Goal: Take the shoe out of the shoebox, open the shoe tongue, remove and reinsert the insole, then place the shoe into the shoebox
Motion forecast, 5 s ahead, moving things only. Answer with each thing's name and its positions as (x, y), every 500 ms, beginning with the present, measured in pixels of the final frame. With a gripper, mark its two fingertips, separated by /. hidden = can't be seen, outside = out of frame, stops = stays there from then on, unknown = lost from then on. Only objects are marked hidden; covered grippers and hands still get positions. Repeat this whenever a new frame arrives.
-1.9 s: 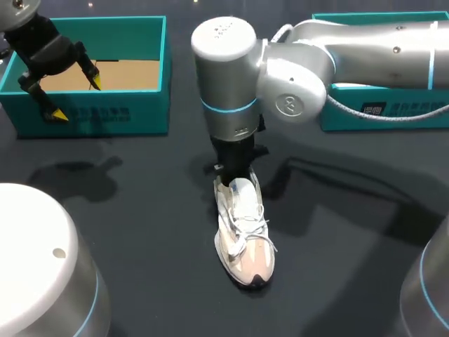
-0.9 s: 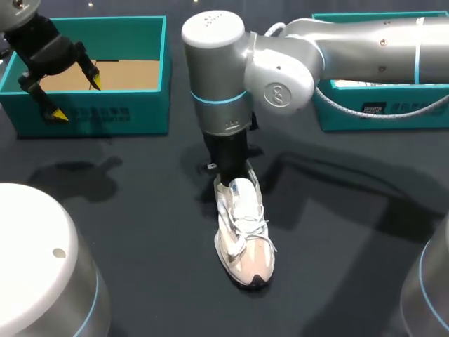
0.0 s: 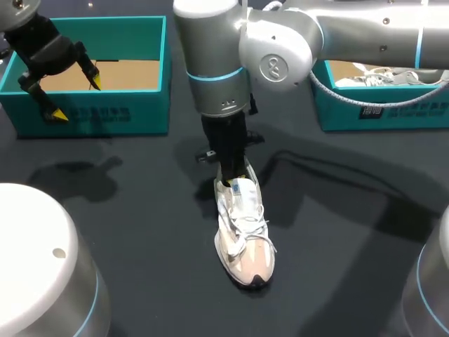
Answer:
robot's right gripper: (235, 188)/(236, 188) (233, 186)/(247, 184) (226, 189)/(252, 185) (219, 191)/(255, 186) (224, 192)/(256, 188) (226, 193)/(258, 189) (222, 195)/(259, 190) stops

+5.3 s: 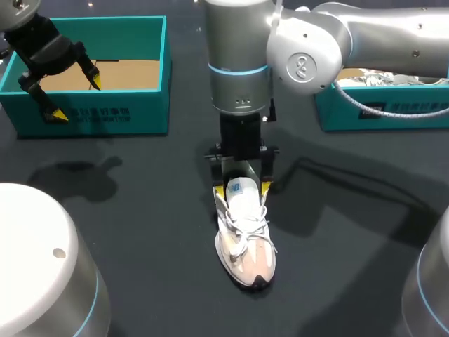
robot's right gripper: (223, 197)/(258, 194) (226, 201)/(259, 198) (229, 212)/(260, 209) (243, 224)/(261, 222) (246, 223)/(261, 221) (236, 202)/(249, 200) (237, 198)/(248, 196) (236, 196)/(246, 194) (236, 176)/(247, 169) (225, 168)/(235, 148) (230, 174)/(227, 139)

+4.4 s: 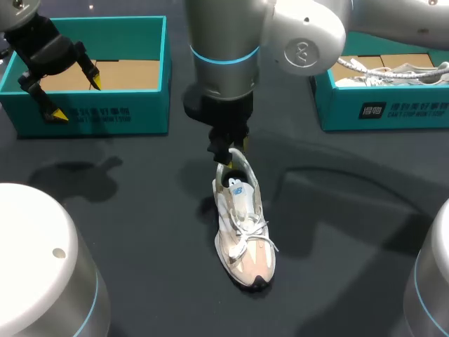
white and pink sneaker: (243, 221) (243, 221) (243, 221) (243, 221) (243, 221) (243, 221) (249, 218) (262, 202) (286, 168) (292, 166) (350, 100)
robot's right gripper: (228, 167)/(237, 153) (226, 176)/(227, 141) (232, 169)/(224, 136) (233, 173)/(224, 143) (234, 180)/(226, 152) (232, 177)/(227, 159) (230, 174)/(229, 168) (243, 156)/(242, 150) (268, 119)/(267, 113) (279, 113)/(278, 107) (333, 53)/(332, 47)

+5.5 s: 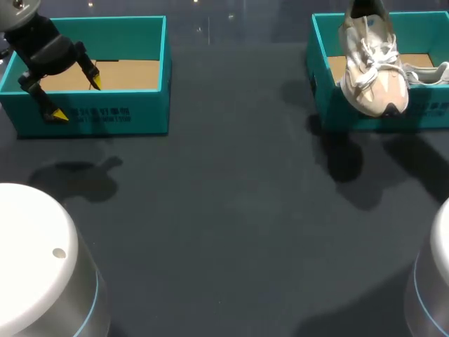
white and pink sneaker: (373, 55) (397, 36) (438, 14) (429, 6) (413, 3) (399, 1) (391, 1) (387, 1) (389, 7) (387, 19) (386, 29)
robot's right gripper: (357, 15)/(356, 9) outside outside outside outside outside outside outside outside (446, 2)/outside (438, 17)/(446, 14)

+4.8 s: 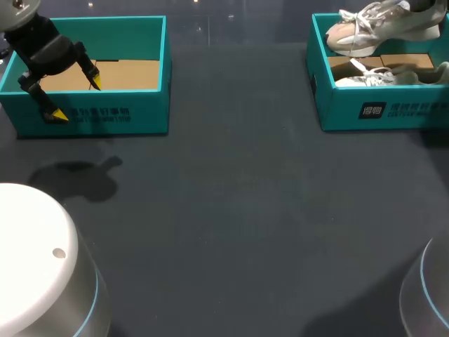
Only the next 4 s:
white and pink sneaker: (386, 27) (385, 33) (382, 41) (381, 47) (380, 53) stops
robot's right gripper: (440, 12)/(448, 9) (437, 21)/(444, 19) (431, 31)/(437, 30) (428, 43)/(435, 42) (424, 52)/(430, 50) (420, 57)/(430, 55) (413, 57)/(435, 53) (411, 42)/(443, 38) (413, 23)/(448, 18)

